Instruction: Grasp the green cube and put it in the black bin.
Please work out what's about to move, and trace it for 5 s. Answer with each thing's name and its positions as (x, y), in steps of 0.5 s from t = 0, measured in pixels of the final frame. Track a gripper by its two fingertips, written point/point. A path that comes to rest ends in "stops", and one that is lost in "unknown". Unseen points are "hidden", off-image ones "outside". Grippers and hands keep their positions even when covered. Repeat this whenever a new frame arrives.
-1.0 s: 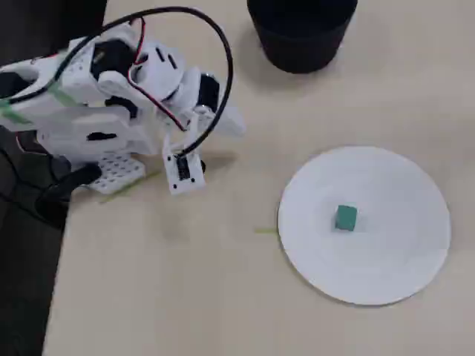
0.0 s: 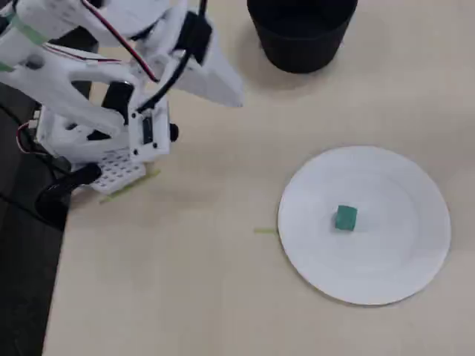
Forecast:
green cube: (346, 218) (346, 218) (346, 218) (347, 218) (351, 219) (353, 220) (351, 221) (343, 214) (341, 84) hidden (292, 4)
white robot gripper: (243, 101)/(239, 105) (298, 165)/(292, 169) (337, 194)/(323, 202) (369, 196)/(334, 215) (367, 207)/(340, 218) (365, 216)/(342, 221) (363, 220)/(340, 222) (354, 215)/(332, 213) (358, 82)/(330, 90) outside (303, 1)/(280, 9)

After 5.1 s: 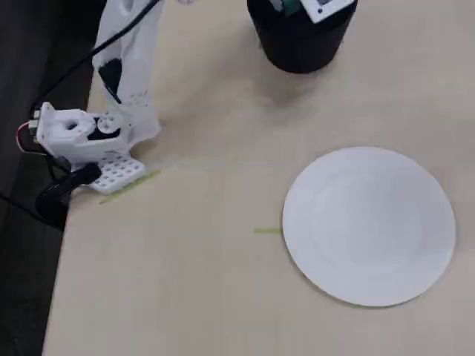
green cube: (292, 4) (282, 33) stops
white robot gripper: (303, 1)/(280, 9) (314, 0)/(285, 1) (286, 43)/(271, 46) (262, 83)/(257, 89) (252, 113)/(247, 118) (251, 126)/(246, 132) (254, 128)/(250, 133) stops

